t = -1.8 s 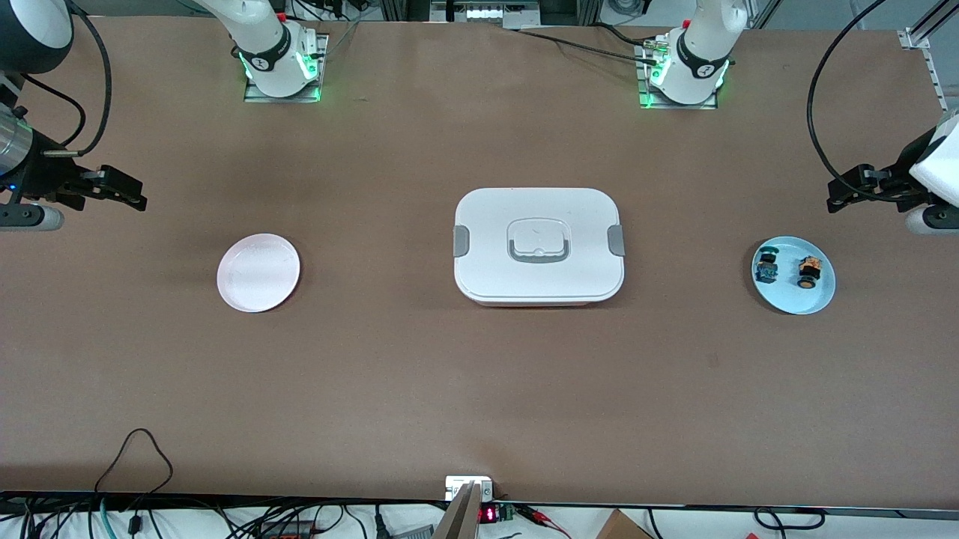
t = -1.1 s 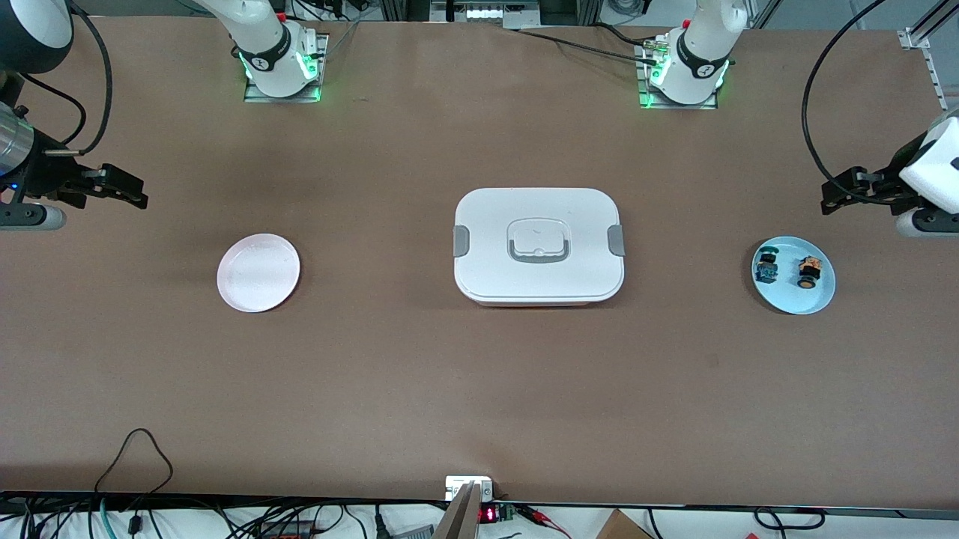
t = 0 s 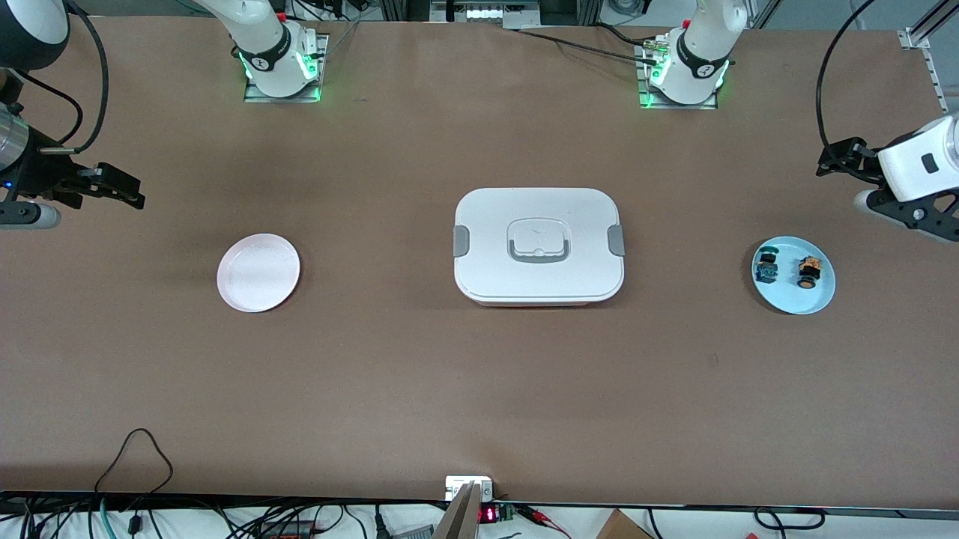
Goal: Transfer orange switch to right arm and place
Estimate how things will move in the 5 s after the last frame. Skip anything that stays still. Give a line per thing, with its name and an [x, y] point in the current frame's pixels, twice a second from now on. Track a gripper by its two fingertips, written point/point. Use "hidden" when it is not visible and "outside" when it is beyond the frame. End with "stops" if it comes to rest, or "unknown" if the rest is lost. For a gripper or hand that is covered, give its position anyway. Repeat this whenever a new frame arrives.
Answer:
robot's left gripper: [821, 171]/[875, 192] [830, 189]/[859, 229] [821, 209]/[832, 251] [815, 231]/[813, 269] [816, 240]/[814, 276] [814, 251]/[810, 286] [812, 252]/[809, 287] [810, 256]/[807, 291] [812, 260]/[809, 292] [812, 267]/[808, 293] [813, 268]/[808, 294]

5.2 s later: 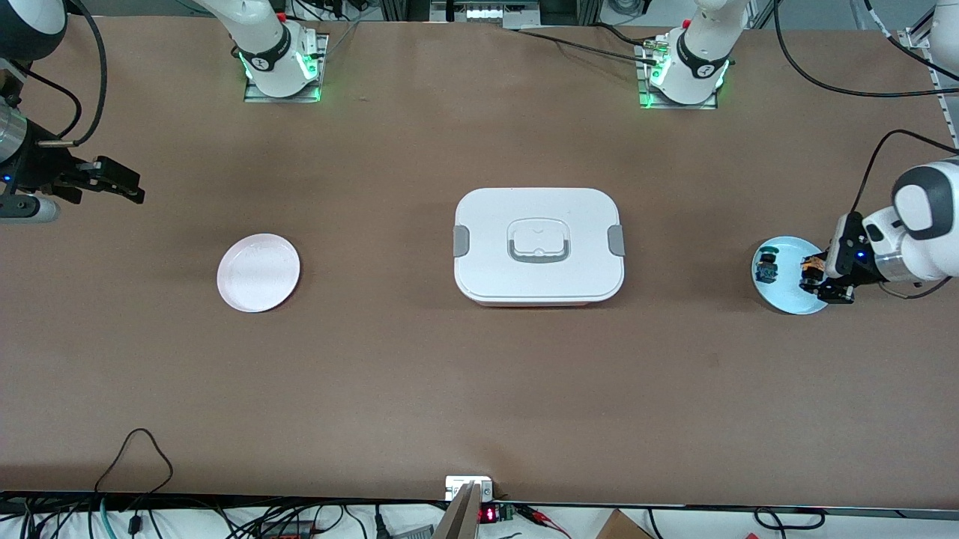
orange and black switch: [812, 274] [756, 250] [678, 225] [596, 207] [536, 193] [496, 181] [455, 169] stops
robot's left gripper: [813, 260]/[806, 289] [758, 235]/[747, 265] [678, 205]/[665, 239] [601, 176]/[587, 214] [504, 168]/[497, 211] [450, 147]/[446, 191] stops
robot's right gripper: [82, 198]/[139, 198] [82, 198]/[139, 198] [81, 198]/[138, 198] [81, 197]/[139, 198] [109, 194]/[161, 192] [197, 185]/[236, 172] [275, 181]/[290, 165] [340, 182]/[340, 174] [381, 181]/[380, 174] [415, 173]/[410, 167] [446, 164]/[443, 160]

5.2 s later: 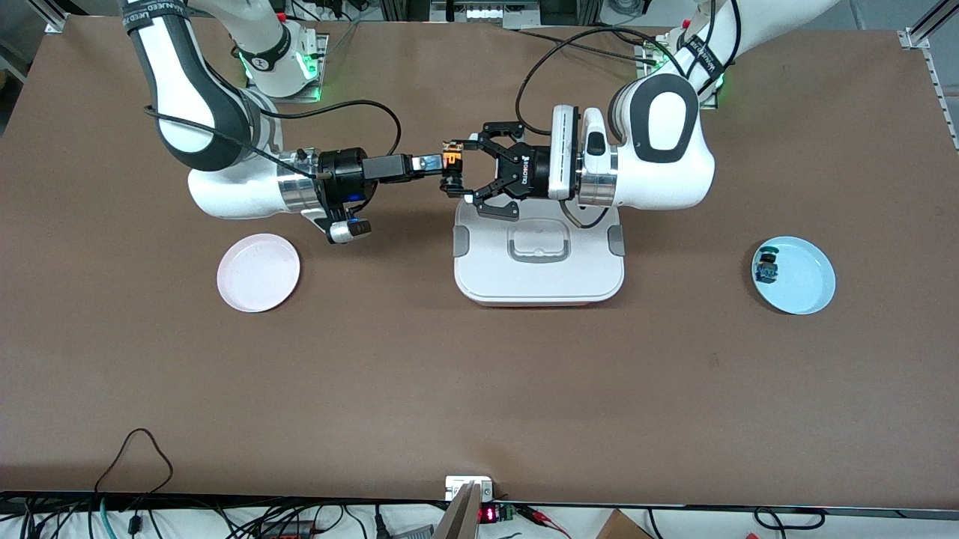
orange and black switch: [453, 168] [453, 168] [453, 168] [453, 168] [453, 168] [452, 168] [442, 174] [413, 191] [354, 199] [306, 198] [268, 203]
robot's left gripper: [450, 147]/[446, 190] [450, 147]/[446, 190] [450, 147]/[446, 190] [449, 147]/[446, 191] [449, 147]/[446, 191] [452, 143]/[448, 195] [466, 145]/[461, 203] [588, 191]/[583, 249] [682, 211]/[681, 267] [749, 222]/[751, 277] [802, 233]/[821, 290]
robot's right gripper: [448, 164]/[444, 161] [453, 167]/[449, 164] [460, 167]/[458, 164] [465, 166]/[464, 164] [465, 166]/[464, 164] [464, 168]/[462, 165] [461, 170]/[459, 168] [430, 192]/[427, 188] [365, 202]/[366, 197] [309, 201]/[318, 193] [266, 210]/[280, 199]

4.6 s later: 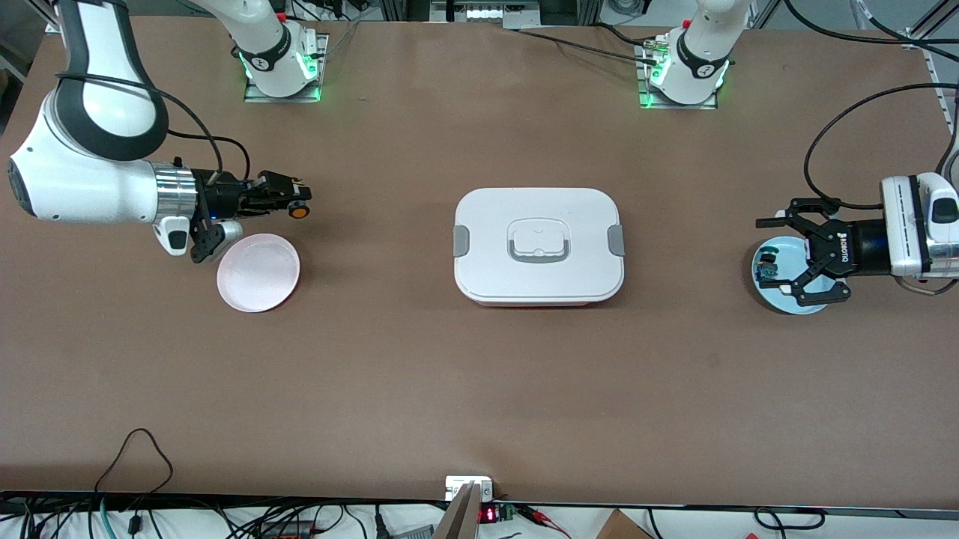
orange and black switch: [295, 198] [259, 204] [238, 217] [236, 232] [244, 244] [252, 253] [256, 258] stops
robot's left gripper: [755, 226]/[758, 281] [817, 229]/[843, 287] [849, 198]/[893, 251] [836, 169]/[900, 194] [824, 176]/[884, 182] [824, 185]/[883, 187] [830, 196]/[890, 200] stops
robot's right gripper: [298, 202]/[309, 193] [258, 214]/[271, 202] [228, 234]/[242, 218] [227, 250]/[237, 232] [236, 260]/[244, 242] [244, 267]/[250, 250] [252, 276]/[256, 259] [254, 277]/[258, 260] [256, 272]/[259, 256] [255, 274]/[260, 252] [248, 285]/[257, 248]

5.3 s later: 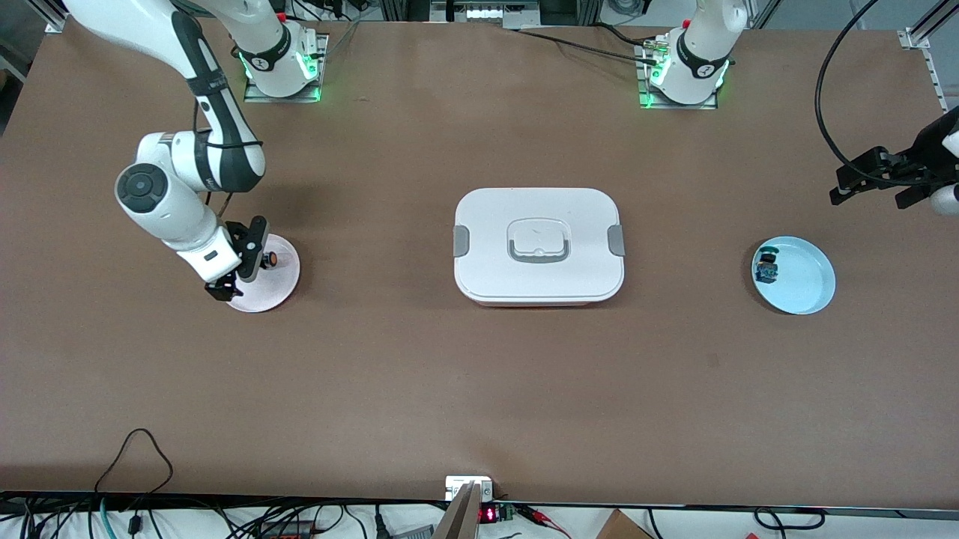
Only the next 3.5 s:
robot's right gripper: [236, 292]/[247, 254] [196, 305]/[216, 262] [170, 294]/[211, 257] [156, 256]/[206, 236] [126, 210]/[182, 204] [84, 205]/[142, 205] [98, 208]/[154, 208] [94, 203]/[150, 203]

